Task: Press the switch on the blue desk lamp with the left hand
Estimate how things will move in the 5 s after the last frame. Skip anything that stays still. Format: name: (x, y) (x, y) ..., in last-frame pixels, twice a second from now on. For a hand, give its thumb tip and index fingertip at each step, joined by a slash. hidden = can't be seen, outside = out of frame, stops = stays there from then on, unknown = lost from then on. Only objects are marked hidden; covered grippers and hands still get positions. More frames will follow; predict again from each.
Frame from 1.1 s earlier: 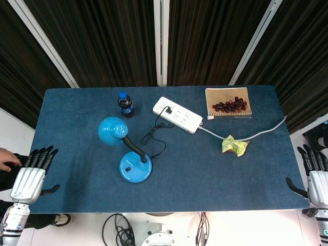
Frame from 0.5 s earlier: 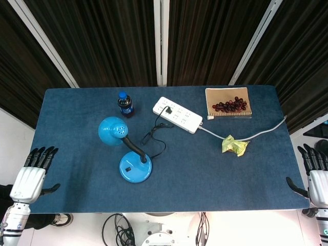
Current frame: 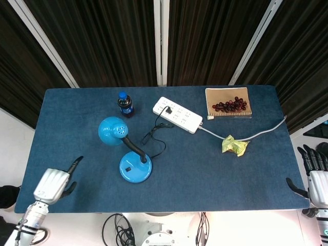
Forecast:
left robot hand: (76, 182)/(83, 156) (104, 190)/(118, 167) (112, 190)/(129, 169) (111, 190)/(129, 169) (111, 190)/(129, 169) (112, 190)/(130, 169) (113, 190)/(131, 170) (112, 191)/(131, 170) (112, 191)/(129, 170) (108, 185)/(120, 166) (97, 168)/(101, 151)

